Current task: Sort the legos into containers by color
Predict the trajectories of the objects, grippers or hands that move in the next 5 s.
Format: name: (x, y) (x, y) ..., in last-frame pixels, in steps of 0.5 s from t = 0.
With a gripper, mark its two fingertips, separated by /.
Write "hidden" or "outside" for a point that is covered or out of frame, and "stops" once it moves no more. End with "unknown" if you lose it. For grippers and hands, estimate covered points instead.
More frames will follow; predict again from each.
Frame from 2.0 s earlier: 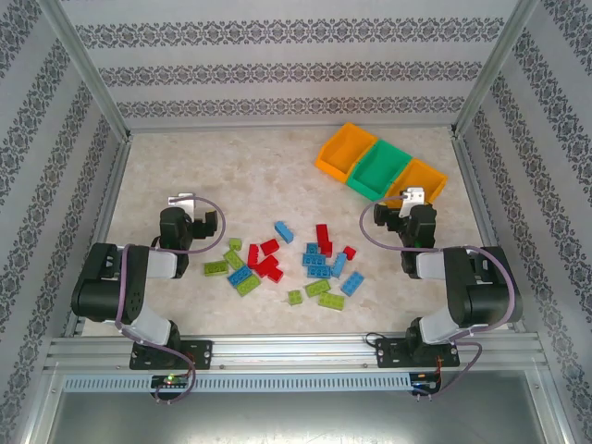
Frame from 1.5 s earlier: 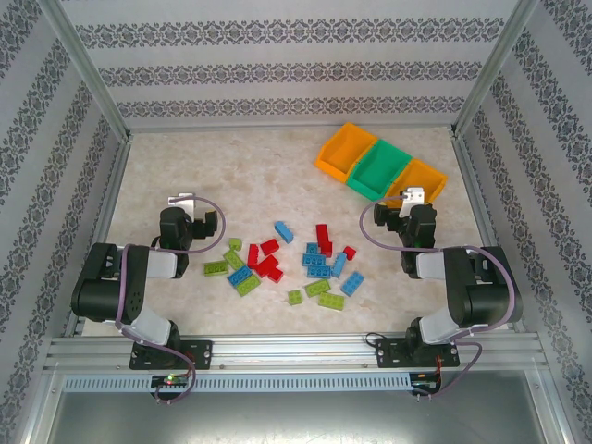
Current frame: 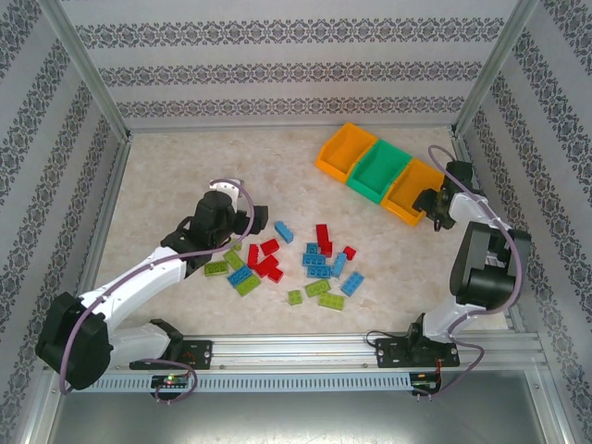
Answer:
orange bin: (346, 152) (312, 169) (282, 185) (267, 193) stops
green bin: (379, 170) (350, 179) (324, 187) (309, 191) stops
orange bin: (414, 191) (389, 190) (365, 189) (351, 189) stops
red lego brick: (327, 249) (327, 249) (327, 249) (327, 249) (327, 249) hidden hidden hidden hidden hidden (314, 199)
robot's left gripper: (229, 203)/(262, 208) (224, 222)/(256, 229) (215, 235)/(247, 241) (207, 243)/(240, 246) (210, 251)/(241, 253) (217, 257)/(247, 259) (217, 256)/(247, 257) (213, 259)/(244, 259) (213, 257)/(245, 256) (238, 249)/(269, 248) (249, 240)/(281, 239)
robot's right gripper: (420, 206)/(438, 217) (415, 206)/(419, 209) (377, 202)/(381, 202) (356, 195)/(381, 195) (344, 224)/(371, 224) (321, 252)/(347, 251) (318, 247)/(338, 246) (322, 251)/(336, 251) (334, 224)/(344, 225) (321, 194)/(330, 195) (304, 192)/(321, 195)

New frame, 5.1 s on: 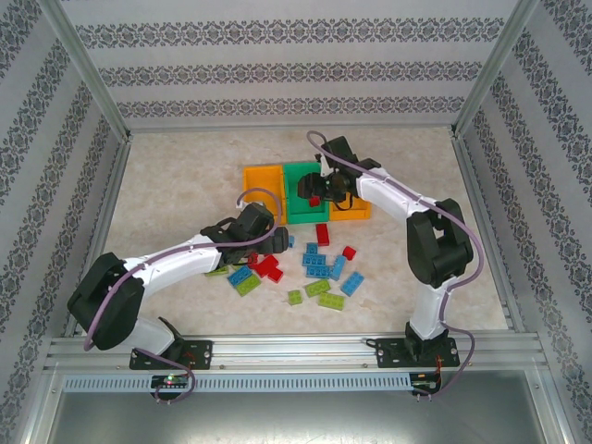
red lego brick: (322, 234) hidden hidden hidden hidden (304, 192) stops
robot's right gripper: (302, 193)/(321, 195) (315, 228)/(334, 227) (314, 238)/(330, 237) (321, 238)/(329, 238) (308, 222)/(316, 222) (302, 197)/(309, 198) (299, 186)/(310, 189) (294, 187)/(315, 191) (325, 228)/(348, 227) (341, 254)/(363, 253) (344, 251)/(361, 252)

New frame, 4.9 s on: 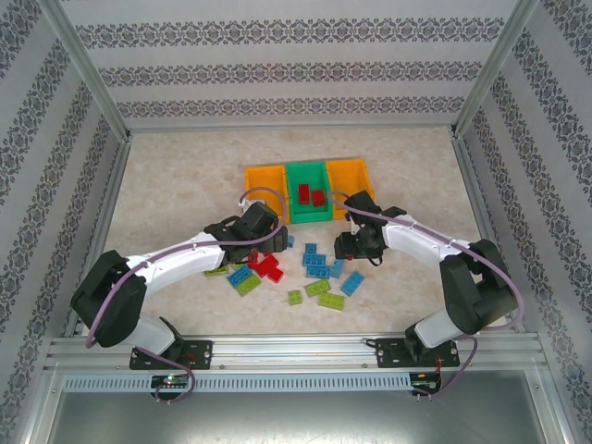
small red lego brick: (349, 253) hidden hidden hidden hidden hidden hidden hidden (297, 195) stops
robot's left gripper: (247, 236)/(280, 236) (247, 236)/(280, 236) (247, 236)/(280, 236) (248, 237)/(280, 238) (248, 237)/(281, 238) (247, 236)/(279, 237) (240, 240)/(273, 242) (238, 244)/(270, 246) (244, 252)/(264, 254) (248, 256)/(259, 257) (250, 256)/(257, 256)
robot's right gripper: (342, 254)/(360, 253) (349, 252)/(365, 253) (350, 253)/(362, 254) (348, 253)/(364, 254) (350, 247)/(360, 247) (334, 215)/(341, 216) (309, 186)/(317, 188) (303, 182)/(320, 186) (318, 185)/(336, 189) (325, 192)/(344, 197) (331, 199)/(351, 204)

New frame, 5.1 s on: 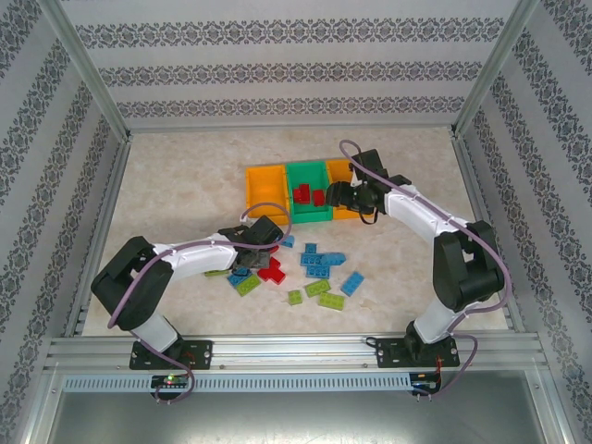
blue lego brick: (334, 259) (334, 259) (334, 259) (334, 259) hidden hidden hidden hidden (351, 191) stops
robot's left gripper: (250, 256)/(257, 256) (258, 232)/(266, 232) (305, 199)/(312, 200) (306, 193)/(318, 194) (298, 198)/(317, 199) (291, 203)/(311, 203) (280, 205)/(300, 206) (251, 235)/(275, 232) (239, 253)/(264, 248) (250, 250)/(275, 248) (256, 243)/(277, 253)
robot's right gripper: (331, 199)/(351, 204) (341, 206)/(362, 211) (345, 220)/(366, 224) (326, 256)/(353, 256) (321, 262)/(349, 261) (324, 260)/(345, 261) (333, 239)/(352, 241) (343, 184)/(364, 187) (343, 186)/(366, 189) stops

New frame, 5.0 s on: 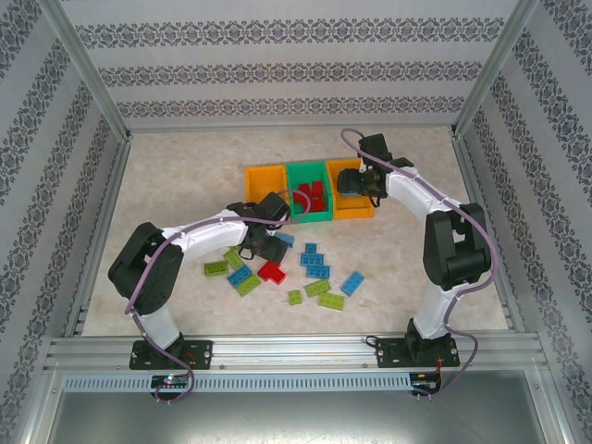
blue lego brick: (352, 283) (352, 283) (352, 283) (352, 283) (352, 283) (352, 283) (352, 283) (352, 283) (352, 283) (352, 283) (355, 243)
robot's left gripper: (255, 244)/(276, 255) (257, 248)/(275, 260) (259, 249)/(275, 261) (258, 245)/(275, 257) (265, 248)/(272, 253) (270, 234)/(278, 238) (303, 184)/(311, 186) (299, 187)/(317, 189) (287, 192)/(317, 194) (272, 191)/(304, 193) (253, 198)/(286, 199)
robot's right gripper: (345, 186)/(370, 189) (348, 187)/(373, 190) (353, 190)/(379, 194) (353, 191)/(379, 195) (353, 192)/(380, 197) (357, 193)/(383, 198) (354, 217)/(381, 222) (353, 251)/(378, 262) (343, 271)/(367, 282) (345, 281)/(361, 289) (352, 242)/(361, 246)

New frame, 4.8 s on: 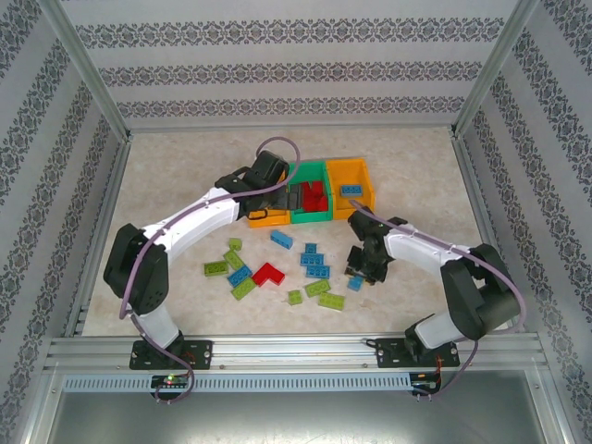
blue lego brick: (356, 279) (354, 189) (349, 181) stops
robot's left gripper: (262, 194)/(294, 196) (241, 216)/(274, 216) (226, 243)/(259, 237) (224, 242)/(256, 240) (222, 245)/(247, 244) (228, 246)/(244, 245) (230, 239)/(240, 238) (252, 190)/(262, 189) (258, 191)/(275, 189) (252, 193)/(282, 188) (249, 196)/(280, 190)
robot's right gripper: (353, 276)/(361, 280) (352, 187)/(361, 189) (345, 174)/(361, 176) (346, 174)/(369, 178) (354, 179)/(379, 184) (357, 183)/(382, 189) (362, 190)/(388, 196) (349, 239)/(376, 241) (323, 286)/(351, 275) (320, 309)/(345, 292) (322, 310)/(344, 293)

